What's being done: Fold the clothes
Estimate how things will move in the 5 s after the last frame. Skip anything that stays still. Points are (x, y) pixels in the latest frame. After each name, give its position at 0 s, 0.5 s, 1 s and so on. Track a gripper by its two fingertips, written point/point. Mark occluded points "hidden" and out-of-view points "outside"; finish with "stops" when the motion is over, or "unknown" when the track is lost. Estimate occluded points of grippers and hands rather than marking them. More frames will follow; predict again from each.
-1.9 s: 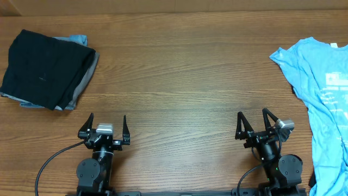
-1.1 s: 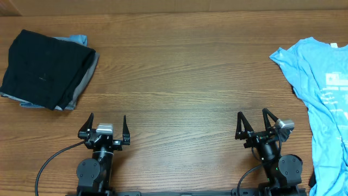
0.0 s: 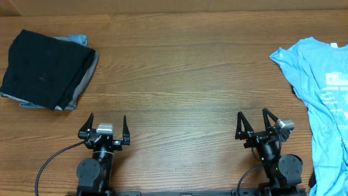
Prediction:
light blue printed t-shirt: (330, 103) (330, 103) (330, 103) (330, 103) (330, 103) (330, 103) (330, 103) (330, 103) (309, 101) (306, 100) (305, 102)
black t-shirt with white tag: (334, 112) (334, 112) (334, 112) (334, 112) (334, 112) (334, 112) (334, 112) (334, 112) (314, 109) (310, 106) (310, 106)
robot's right gripper: (239, 113)/(263, 110) (241, 112)/(265, 110) (284, 84)/(319, 90) (263, 39)/(297, 46) (276, 46)/(289, 51) (269, 56)/(282, 62) (272, 57)/(283, 63) (276, 61)/(276, 61) (230, 56)/(231, 56) (244, 47)/(244, 47) (278, 15)/(278, 15)

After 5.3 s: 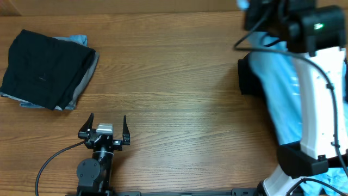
light blue printed t-shirt: (304, 103) (243, 106) (242, 106) (242, 106) (243, 105) (246, 104) (250, 103) (254, 103) (254, 103) (254, 103) (250, 104)
black t-shirt with white tag: (310, 106) (313, 103) (313, 103) (313, 103) (317, 106) (324, 109) (329, 112) (330, 114) (330, 114) (330, 114) (325, 110)
robot's right gripper: (244, 15)/(244, 15) (149, 48)/(166, 43) (259, 14)/(279, 19) (319, 46)/(319, 46) (307, 68)/(307, 68) (308, 71)/(308, 71) outside (344, 62)/(346, 65) (272, 38)/(276, 40) (237, 49)/(240, 51) (226, 56)/(228, 56)

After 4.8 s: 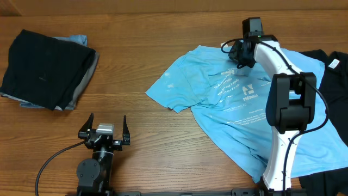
light blue printed t-shirt: (254, 103) (243, 105) (227, 107) (227, 107) (227, 107) (227, 103) (227, 99) stops
black t-shirt with white tag: (330, 114) (319, 103) (308, 101) (308, 101) (308, 101) (314, 106) (321, 112) stops
robot's left gripper: (93, 115)/(123, 116) (93, 115)/(123, 116) (93, 115)/(123, 116) (93, 115)/(123, 116) (93, 115)/(123, 116) (93, 115)/(123, 116) (93, 114)/(123, 116) (101, 86)/(133, 94) (162, 17)/(185, 25) (205, 60)/(205, 60) (194, 60)/(194, 60)
robot's right gripper: (235, 58)/(237, 59) (191, 59)/(193, 59) (173, 64)/(176, 64) (264, 43)/(264, 43) (259, 64)/(259, 64) (291, 72)/(291, 72) (298, 74)/(298, 74) stops

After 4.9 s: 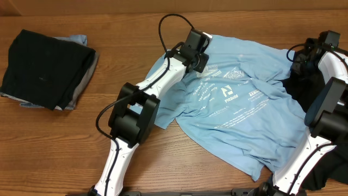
light blue printed t-shirt: (227, 99) (226, 100) (216, 97) (210, 95) stops
robot's left gripper: (197, 57)/(197, 57) (181, 61)/(181, 61) (144, 59)/(148, 59) (138, 30)/(164, 33) (135, 27)/(165, 30) stops
robot's right gripper: (296, 73)/(296, 74) (296, 74)/(296, 74) (317, 80)/(318, 81) (343, 52)/outside (336, 84)/(336, 84) (335, 132)/(335, 132) (311, 155)/(311, 155) (314, 150)/(314, 150) (333, 136)/(333, 136) outside (344, 105)/(347, 122)

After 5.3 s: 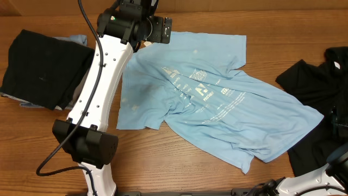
black t-shirt with white tag: (322, 110) (322, 110) (325, 101) (327, 91) (327, 82) (327, 85) (327, 88) (330, 89) (333, 90) (336, 91) (336, 91)
robot's right gripper: (330, 115)/(332, 128) (334, 118)/(335, 128) (331, 125)/(331, 125) outside outside outside (330, 49)/(330, 49) (299, 78)/(300, 79) (338, 96)/(338, 96) outside (261, 57)/(265, 60)

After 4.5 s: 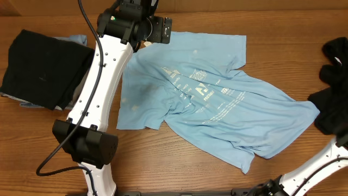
light blue printed t-shirt: (209, 94) (209, 94) (209, 94) (209, 94) (209, 94) (209, 94) (209, 93) (209, 92) (209, 91) (209, 91) (205, 88)
robot's left gripper: (136, 27)/(165, 30) (136, 27)/(165, 30) (136, 27)/(165, 30) (136, 27)/(165, 30) (136, 27)/(165, 30) (136, 27)/(165, 30) (149, 27)/(162, 28) (187, 47)/(187, 47) (196, 51)/(196, 51) (196, 54)/(196, 54) (175, 44)/(175, 44)
robot's right gripper: outside (261, 57)/(265, 60) (245, 81)/(245, 81) (260, 99)/(260, 99) (265, 107)/(267, 109) (272, 109)/(273, 109) (263, 102)/(284, 117) (269, 73)/(287, 88) (272, 61)/(288, 77) stops

